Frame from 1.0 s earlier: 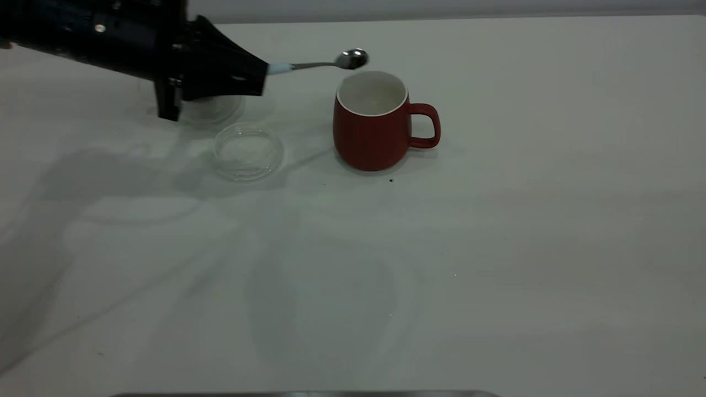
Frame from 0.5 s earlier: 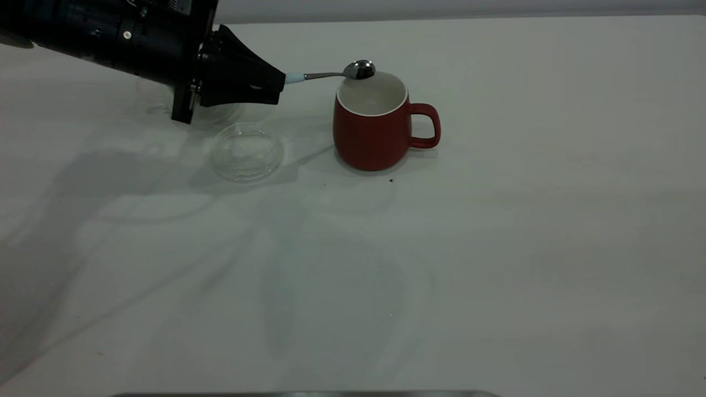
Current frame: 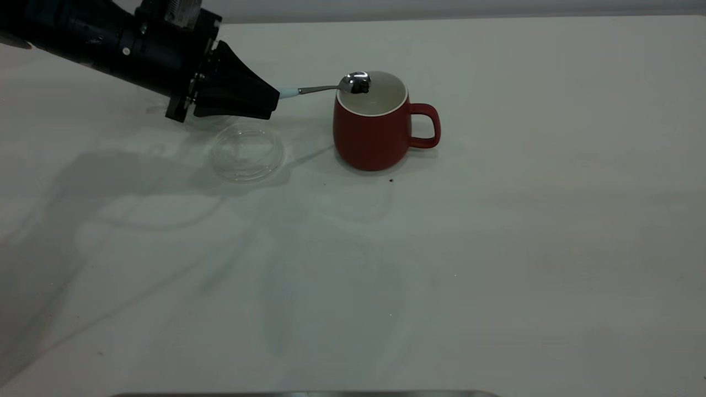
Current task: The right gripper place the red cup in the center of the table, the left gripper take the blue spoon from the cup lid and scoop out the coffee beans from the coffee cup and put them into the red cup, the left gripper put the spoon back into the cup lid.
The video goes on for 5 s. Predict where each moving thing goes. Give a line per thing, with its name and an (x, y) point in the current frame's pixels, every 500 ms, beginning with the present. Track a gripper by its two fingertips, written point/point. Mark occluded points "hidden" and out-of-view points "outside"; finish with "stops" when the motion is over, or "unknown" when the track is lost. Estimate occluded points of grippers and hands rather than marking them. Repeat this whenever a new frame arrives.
metal spoon with light blue handle: (319, 88) (322, 79) (326, 72) (324, 70) (320, 62) (314, 35) (252, 8) (245, 59) (238, 110) (232, 155) (237, 160)
robot's left gripper: (270, 108)/(273, 102) (271, 101)/(274, 97) (273, 96)/(276, 92) (275, 95)/(277, 91) (271, 97)/(274, 94) (248, 51)/(249, 45) (164, 44)/(166, 37) (136, 130)/(142, 126) (185, 167)/(190, 162) (191, 185)/(196, 180) (187, 189)/(198, 178)

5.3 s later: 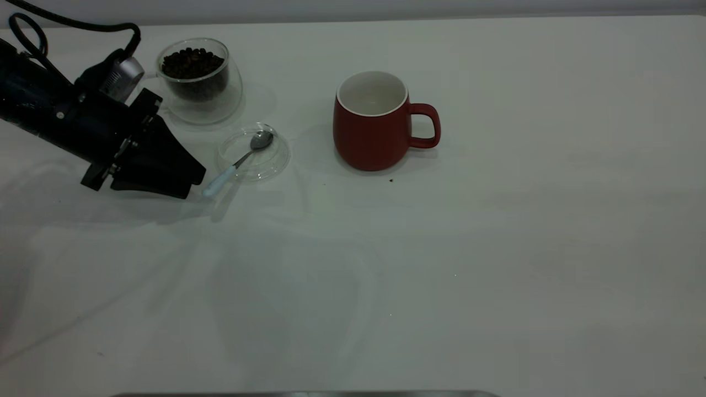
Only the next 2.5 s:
robot's left gripper: (186, 191)/(200, 176) (151, 111)/(162, 92) outside outside outside outside

